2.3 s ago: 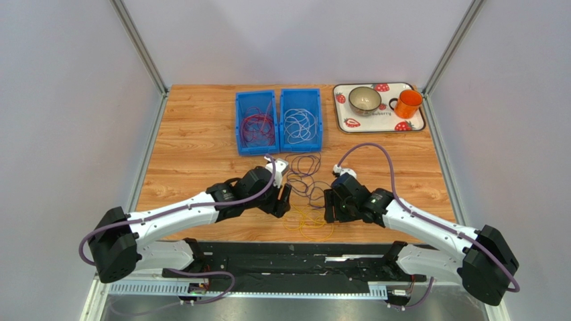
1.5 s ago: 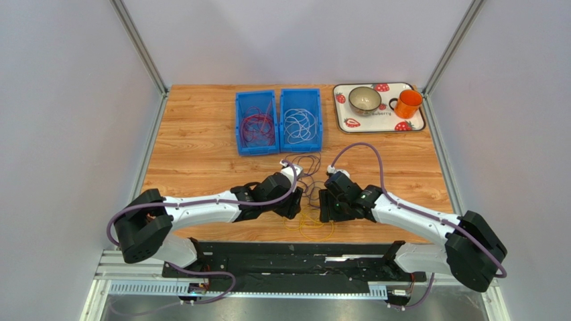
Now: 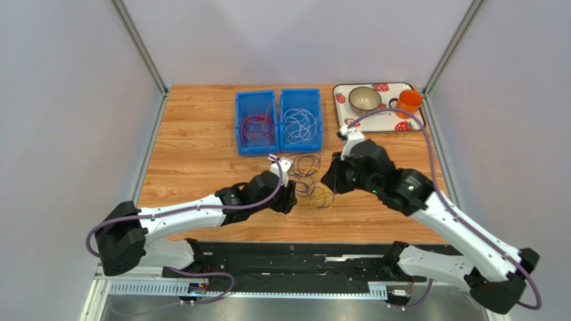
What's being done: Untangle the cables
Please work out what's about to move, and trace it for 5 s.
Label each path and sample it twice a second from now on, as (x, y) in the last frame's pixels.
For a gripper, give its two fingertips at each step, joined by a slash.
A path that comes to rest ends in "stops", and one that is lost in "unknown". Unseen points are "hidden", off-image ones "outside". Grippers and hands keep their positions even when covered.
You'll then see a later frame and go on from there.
yellow cable: (315, 190) (310, 191) (307, 192) (306, 193) (306, 192) (305, 183) (310, 145) (318, 111) (325, 94) (316, 94) (302, 99)
robot's left gripper: (286, 196)/(296, 201) (283, 198)/(294, 203) (281, 199)/(292, 204) (280, 201)/(291, 206) (280, 201)/(291, 206) (281, 201)/(291, 206) (286, 203)/(296, 207) (280, 202)/(291, 207) (227, 186)/(245, 190) (207, 188)/(226, 193) (208, 188)/(227, 193)
robot's right gripper: (323, 180)/(323, 180) (327, 193)/(354, 190) (319, 203)/(337, 200) (312, 212)/(327, 208) (315, 212)/(322, 210) (315, 185)/(315, 185) (323, 129)/(324, 129) (349, 55)/(349, 55) (333, 7)/(334, 7) (312, 18)/(313, 18) (301, 49)/(301, 49)

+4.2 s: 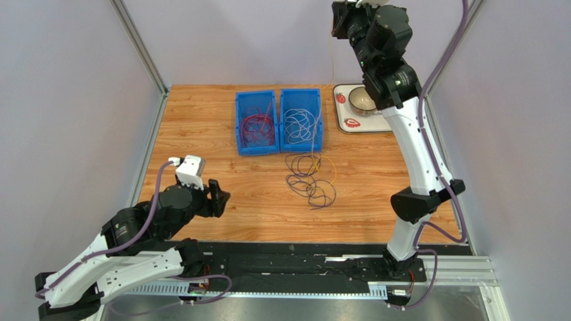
yellow cable: (326, 96) (307, 92) (301, 112) (305, 131) (307, 140) (308, 143) (308, 144) (308, 144) (308, 144) (307, 142) (307, 138)
robot's right gripper: (335, 4)/(336, 4) (303, 31)/(303, 31) (300, 69)/(300, 69) (307, 94)/(307, 94) (315, 119)/(316, 119) (315, 110)/(315, 110) (301, 108)/(317, 108) (317, 133)/(333, 134) (317, 156)/(329, 156) (315, 160)/(323, 159) (315, 158)/(315, 158)

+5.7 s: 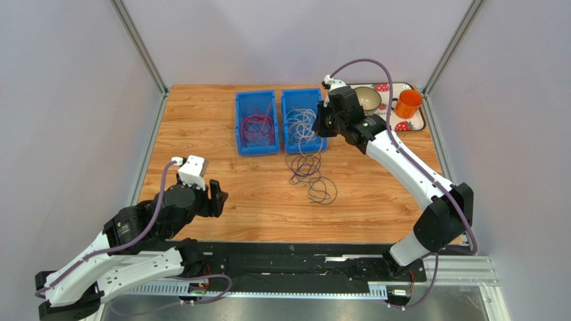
yellow cable: (306, 133) (304, 119) (302, 105) (301, 110) (303, 122) (304, 129) stops
robot's right gripper: (314, 128)/(315, 128) (309, 102)/(309, 102) (304, 71)/(305, 71) (301, 74)/(301, 74) (307, 91)/(307, 91) (307, 92)/(324, 91) (323, 123)/(336, 127) (316, 150)/(325, 154) (318, 156)/(321, 157) (316, 147)/(316, 147) (319, 141)/(319, 141)

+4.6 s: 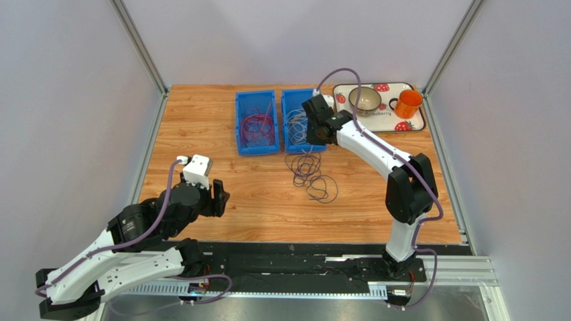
robot's left gripper: (211, 188)/(229, 194) (211, 189)/(229, 194) (211, 189)/(229, 194) (211, 189)/(229, 194) (211, 189)/(229, 194) (212, 189)/(230, 194) (218, 189)/(236, 196) (266, 185)/(282, 192) (293, 182)/(307, 182) (302, 190)/(313, 188) (307, 187)/(316, 185)
robot's right gripper: (314, 142)/(314, 142) (320, 146)/(321, 146) (325, 158)/(326, 158) (321, 131)/(321, 131) (313, 113)/(313, 112) (307, 123)/(314, 122) (314, 125)/(323, 124) (325, 162)/(340, 163) (334, 165)/(355, 169) (337, 169)/(357, 173) (337, 169)/(356, 173)

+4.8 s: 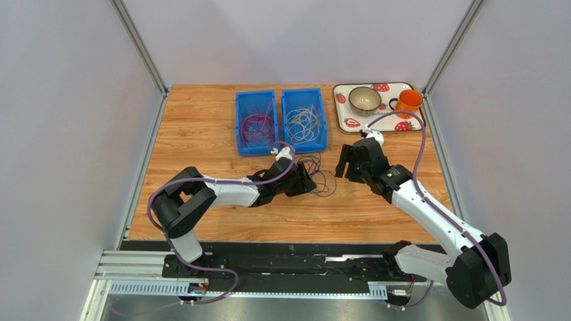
dark blue cable: (310, 174) (310, 174) (314, 174) (311, 168) (298, 175) (291, 173) (281, 166) (275, 167) (271, 167) (259, 154) (203, 136)
black cable: (319, 181) (319, 181) (320, 181) (310, 183) (308, 189) (305, 190) (297, 191) (291, 191) (285, 191) (287, 189) (314, 185)
robot's left gripper: (306, 188)/(316, 186) (308, 187)/(316, 185) (313, 184)/(313, 184) (314, 149)/(314, 149) (274, 166)/(274, 166) (260, 152)/(260, 152) (252, 126)/(252, 126) (251, 130)/(251, 130) (244, 133)/(244, 133) (237, 131)/(237, 131) (176, 117)/(176, 117)
robot's right gripper: (337, 169)/(357, 173) (337, 169)/(355, 173) (336, 170)/(354, 174) (334, 167)/(351, 170) (321, 167)/(335, 168) (315, 177)/(329, 179) (307, 187)/(321, 188) (295, 198)/(308, 197) (293, 196)/(302, 195) (298, 192)/(298, 192) (335, 190)/(335, 190)

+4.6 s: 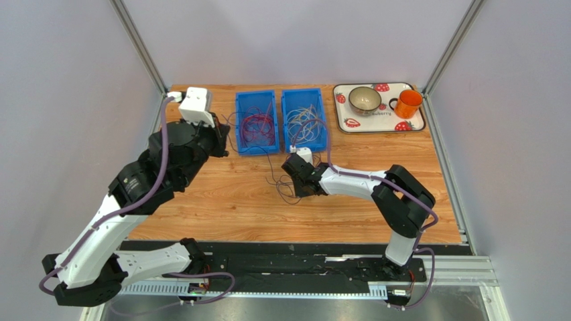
dark blue cable: (254, 149) (182, 131) (217, 133) (239, 117) (248, 111) (254, 113) (256, 120) (257, 125) stops
black cable: (288, 188) (325, 184) (329, 180) (332, 180) (333, 181) (334, 181) (332, 183) (331, 184) (328, 182) (321, 174) (316, 166)
robot's left gripper: (227, 126)/(227, 126) (164, 118)/(164, 118) (184, 115)/(184, 115) (220, 97)/(220, 97) (237, 73)/(237, 73) (243, 76)/(243, 76) (255, 96)/(255, 96) (261, 117)/(261, 117) (257, 136)/(266, 135) (249, 124)/(261, 123) (282, 165)/(293, 170)
robot's right gripper: (303, 191)/(303, 191) (342, 188)/(342, 188) (345, 182)/(345, 182) (346, 181)/(346, 181) (348, 182)/(348, 182) (348, 183)/(348, 183) (346, 184)/(347, 184) (345, 185)/(345, 185) (343, 184)/(343, 184) (338, 172)/(339, 172) (334, 162)/(334, 162)

